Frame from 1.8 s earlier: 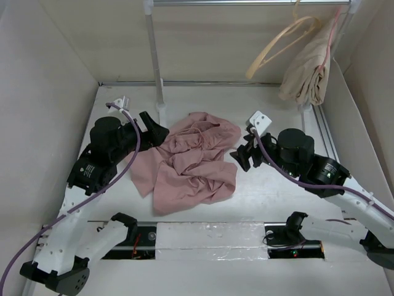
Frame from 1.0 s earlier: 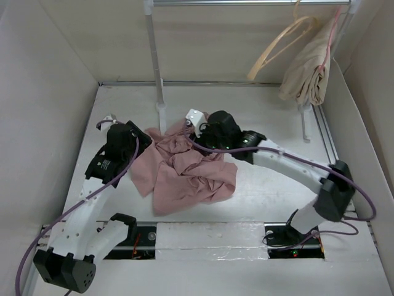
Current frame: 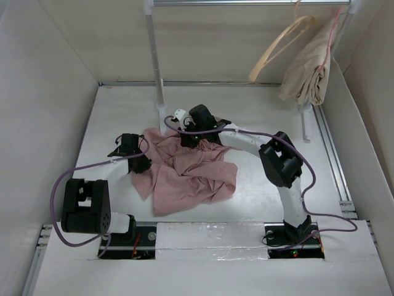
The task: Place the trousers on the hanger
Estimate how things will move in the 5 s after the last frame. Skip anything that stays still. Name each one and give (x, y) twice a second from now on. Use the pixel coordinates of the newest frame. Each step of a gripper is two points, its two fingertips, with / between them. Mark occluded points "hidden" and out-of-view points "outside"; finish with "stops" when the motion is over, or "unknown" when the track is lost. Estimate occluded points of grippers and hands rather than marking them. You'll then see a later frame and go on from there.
pink trousers: (187, 165) (193, 158) (194, 175) (208, 179) (217, 177) (216, 176) (216, 176) (216, 176) (204, 162) (193, 164) (199, 148)
robot's left gripper: (148, 167)/(149, 166) (121, 119)/(122, 118) (76, 101)/(78, 99) (122, 97)/(138, 89) (157, 171)/(169, 166) (162, 204)/(181, 192) (164, 209)/(184, 199) (173, 216)/(182, 211) (159, 150)/(160, 149) (69, 124)/(69, 122) (110, 76)/(121, 68)
robot's right gripper: (182, 145)/(182, 145) (222, 118)/(222, 118) (278, 112)/(278, 112) (290, 114)/(290, 114) (282, 124)/(282, 124) (278, 122)/(278, 122) (276, 123)/(276, 123) (275, 124)/(275, 124) (291, 124)/(291, 124) (332, 126)/(332, 126) (287, 100)/(287, 100)

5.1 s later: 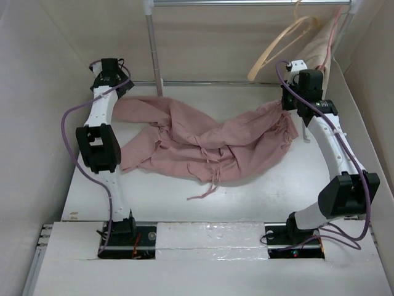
pink trousers: (203, 141) (201, 139) (201, 139) (201, 139) (197, 140) (205, 161) (204, 163) (204, 163) (204, 163) (199, 172) (196, 172)
robot's left gripper: (112, 101)/(128, 87) (145, 141)/(162, 131) (151, 171)/(168, 162) (159, 161)/(162, 159) (153, 163)/(155, 162) (134, 179)/(156, 167) (121, 165)/(136, 149) (148, 170)/(160, 158) (172, 178)/(186, 168) (158, 187)/(174, 175) (121, 146)/(131, 131)
robot's right gripper: (283, 100)/(283, 100) (280, 114)/(280, 114) (281, 123)/(296, 123) (283, 150)/(297, 155) (293, 151)/(293, 151) (313, 157)/(329, 165) (280, 142)/(280, 142) (262, 178)/(267, 177) (246, 189)/(248, 189) (253, 200)/(259, 199) (242, 170)/(246, 168)

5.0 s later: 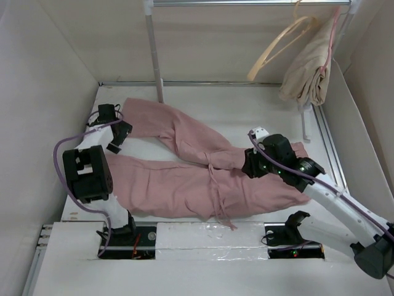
pink trousers: (196, 172) (196, 172) (193, 174) (195, 176) (195, 176) (192, 172) (183, 169) (189, 180) (190, 179) (190, 179) (191, 177)
robot's left gripper: (120, 148)/(130, 133) (119, 138)/(125, 126) (102, 129)/(103, 128) (91, 138)/(92, 137) (99, 140)/(100, 139) (97, 99)/(97, 97) (59, 69)/(60, 67) (96, 109)/(97, 108) (97, 102)/(98, 101) (96, 103)/(97, 102) (91, 99)/(92, 97)
robot's right gripper: (242, 169)/(247, 167) (249, 175)/(254, 173) (270, 163)/(280, 162) (293, 148)/(307, 152) (290, 138)/(302, 143) (298, 132)/(298, 132) (294, 128)/(305, 134) (274, 137)/(285, 141) (269, 130)/(280, 132) (267, 135)/(267, 135) (292, 135)/(292, 135)

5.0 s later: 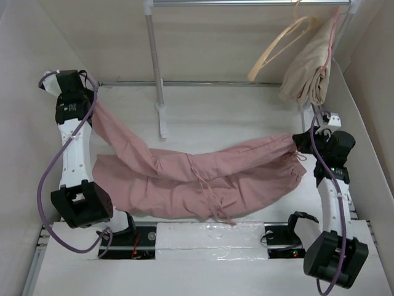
pink trousers: (191, 176) (196, 161) (195, 156) (195, 158) (194, 158) (193, 158) (193, 158) (193, 159) (192, 159) (192, 159) (192, 155)
robot's left gripper: (89, 97)/(90, 95) (89, 89)/(90, 87) (61, 69)/(62, 67) (79, 85)/(80, 84) (96, 112)/(110, 96) (102, 148)/(107, 136) (107, 137)/(107, 135) (94, 146)/(100, 135) (89, 164)/(96, 150) (103, 177)/(104, 175) (91, 157)/(92, 156)
robot's right gripper: (294, 135)/(294, 135) (314, 123)/(314, 123) (320, 119)/(320, 119) (313, 120)/(313, 120) (292, 108)/(298, 109) (258, 153)/(261, 152) (250, 162)/(253, 161) (245, 165)/(248, 163) (238, 169)/(240, 167) (240, 170)/(242, 168) (250, 160)/(259, 155)

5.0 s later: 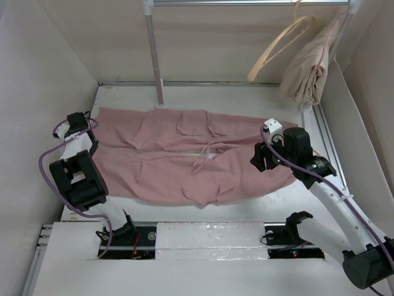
pink trousers: (192, 155) (192, 155) (192, 155) (192, 155) (193, 155) (193, 154) (192, 149) (186, 135) (188, 130) (191, 131) (191, 131)
robot's left gripper: (90, 157)/(91, 154) (82, 170)/(88, 154) (90, 200)/(89, 185) (93, 196)/(93, 189) (95, 176)/(95, 175) (104, 175)/(104, 173) (84, 158)/(84, 157) (83, 135)/(83, 133) (86, 106)/(87, 104) (89, 113)/(98, 96) (104, 148)/(111, 130)
robot's right gripper: (250, 160)/(259, 155) (253, 167)/(253, 167) (252, 176)/(255, 173) (253, 175)/(261, 169) (293, 168)/(301, 171) (295, 172)/(302, 178) (300, 163)/(300, 163) (304, 136)/(304, 136) (297, 122)/(297, 122) (287, 117)/(299, 121) (287, 146)/(296, 152)

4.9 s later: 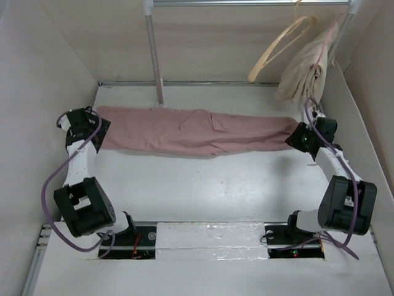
pink trousers: (191, 131) (191, 131) (192, 132) (196, 146) (194, 160) (194, 163) (201, 163) (224, 165) (208, 168) (179, 168) (165, 177)
robot's left gripper: (100, 143)/(108, 126) (111, 158)/(117, 140) (112, 145)/(113, 143) (109, 165)/(110, 164) (102, 170)/(114, 152) (163, 160)/(180, 152) (193, 176)/(211, 173) (236, 189)/(255, 191) (147, 115)/(163, 103) (113, 96)/(131, 82) (103, 111)/(123, 96)
robot's right gripper: (287, 141)/(292, 143) (287, 141)/(295, 148) (290, 142)/(290, 142) (306, 164)/(306, 164) (306, 162)/(320, 176) (301, 161)/(309, 171) (320, 153)/(320, 153) (321, 116)/(322, 116) (242, 121)/(242, 120) (146, 131)/(147, 130) (139, 182)/(151, 172)

